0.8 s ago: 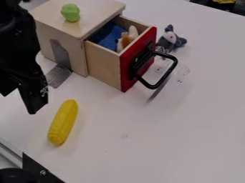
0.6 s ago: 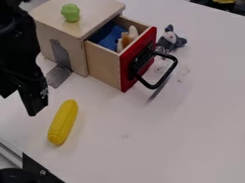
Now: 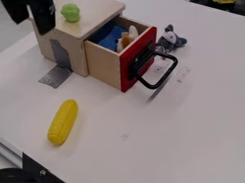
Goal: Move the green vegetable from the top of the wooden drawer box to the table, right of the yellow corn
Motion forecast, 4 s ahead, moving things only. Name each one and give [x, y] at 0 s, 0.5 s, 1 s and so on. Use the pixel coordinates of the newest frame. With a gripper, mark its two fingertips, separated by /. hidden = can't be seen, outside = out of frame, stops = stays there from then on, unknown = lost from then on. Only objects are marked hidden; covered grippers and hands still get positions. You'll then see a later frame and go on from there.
green toy vegetable: [70, 13] [70, 13] [70, 13] [70, 13] [71, 13] [68, 13] [104, 53] [121, 101] [118, 149]
black robot gripper: [42, 34]/[18, 23] [54, 27]/[31, 18] [66, 22]/[45, 14] [79, 22]/[59, 15] [81, 22]/[63, 16] [78, 22]/[60, 16] [115, 63]/[95, 52] [132, 113]/[112, 97] [128, 162]/[108, 143]

